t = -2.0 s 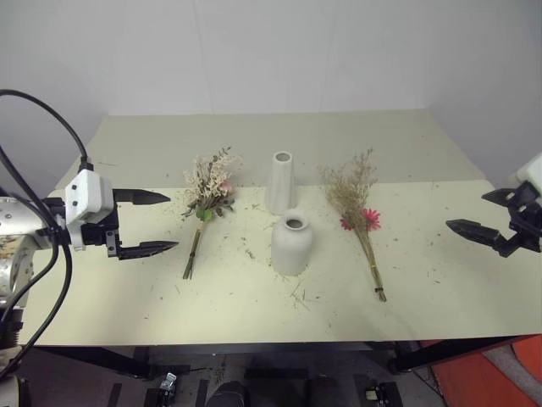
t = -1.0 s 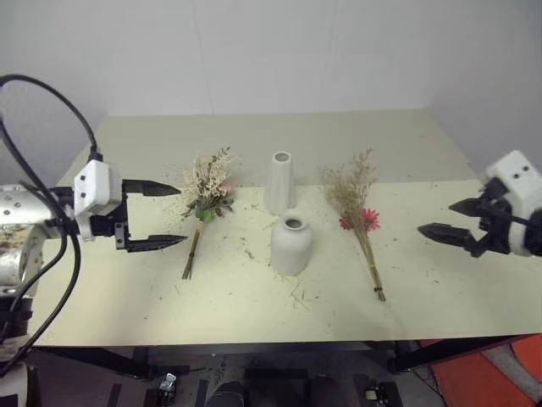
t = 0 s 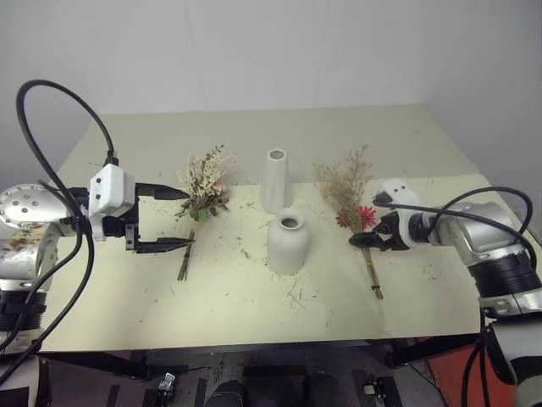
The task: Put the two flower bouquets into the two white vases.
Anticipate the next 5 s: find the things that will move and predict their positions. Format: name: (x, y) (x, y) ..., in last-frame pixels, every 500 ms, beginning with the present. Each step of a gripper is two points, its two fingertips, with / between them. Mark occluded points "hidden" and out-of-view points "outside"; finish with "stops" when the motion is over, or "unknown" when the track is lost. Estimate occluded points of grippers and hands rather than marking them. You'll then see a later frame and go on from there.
dried grass bouquet with red flowers: (351, 213) (342, 216) (342, 214) (386, 49) (381, 0) (313, 36) (300, 46) (291, 52) (282, 53) (265, 71) (254, 81)
pink rose and white flower bouquet: (201, 203) (201, 203) (201, 203) (201, 203) (183, 207) stops
left gripper: (191, 196)/(196, 241) (191, 198)/(195, 242) (190, 198)/(195, 241) (187, 195)/(191, 239) (163, 187)/(176, 230) (149, 192)/(168, 232) (148, 196)/(168, 236) (148, 199)/(167, 240) (146, 203)/(166, 242) stops
right gripper: (369, 229)/(349, 241) (363, 231)/(357, 234) (363, 229)/(357, 232) (390, 86)/(384, 87) (372, 16)/(367, 16) (305, 58)/(300, 58) (293, 71)/(288, 71) (284, 80)/(279, 81) (278, 83)/(273, 84) (265, 101)/(260, 101) (259, 110)/(253, 111)

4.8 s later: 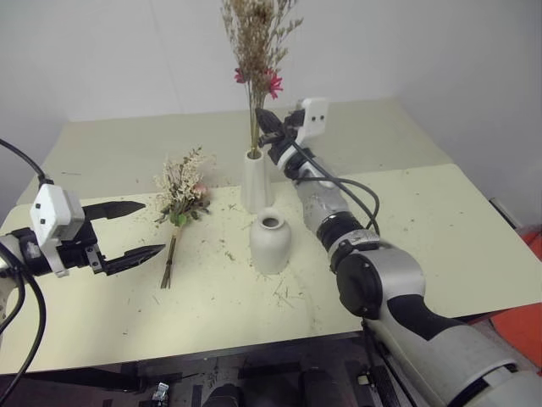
dried grass bouquet with red flowers: (257, 78) (249, 85) (248, 90) (229, 98) (241, 107) (257, 114) (261, 113) (265, 113) stops
pink rose and white flower bouquet: (180, 208) (180, 208) (180, 208) (180, 208) (187, 206) (194, 204) (198, 203) (199, 198) (167, 117) (177, 25) (271, 51)
left gripper: (146, 205)/(166, 245) (146, 203)/(166, 244) (145, 202)/(165, 242) (150, 198)/(169, 238) (143, 204)/(171, 234) (149, 212)/(178, 232) (171, 218)/(188, 228) (187, 218)/(194, 220) (166, 131)/(174, 132) (192, 37)/(201, 37) (285, 73)/(291, 74)
right gripper: (260, 108)/(255, 109) (257, 113)/(251, 114) (262, 112)/(242, 114) (268, 123)/(242, 134) (309, 131)/(283, 150) (346, 146)/(323, 173) (349, 152)/(328, 186) (353, 157)/(333, 197) (366, 162)/(344, 202) (384, 173)/(353, 210) (388, 199)/(351, 231)

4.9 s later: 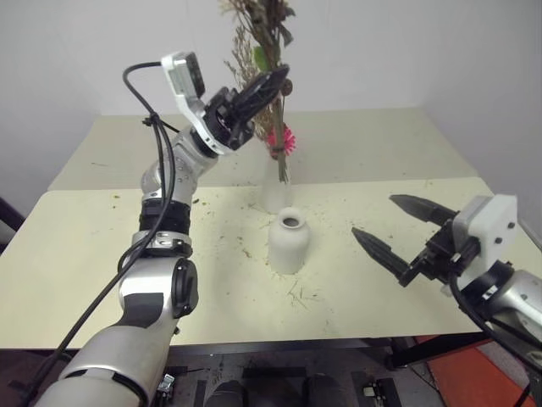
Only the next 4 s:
pink rose and white flower bouquet: (268, 47) (285, 67) (302, 87) (294, 87) (289, 89) (293, 104) (289, 121) (274, 148) (270, 176)
left gripper: (282, 66)/(289, 66) (297, 101)/(302, 103) (313, 137)/(316, 141) (306, 134)/(310, 138) (302, 136)/(305, 139) (304, 149)/(307, 154) (300, 162)/(305, 174) (281, 178)/(288, 207) (265, 194)/(272, 231)
right gripper: (389, 197)/(351, 228) (385, 210)/(349, 242) (381, 223)/(347, 256) (379, 216)/(345, 249) (378, 213)/(344, 246) (378, 212)/(344, 245) (380, 214)/(346, 247) (382, 217)/(349, 249) (384, 216)/(352, 248)

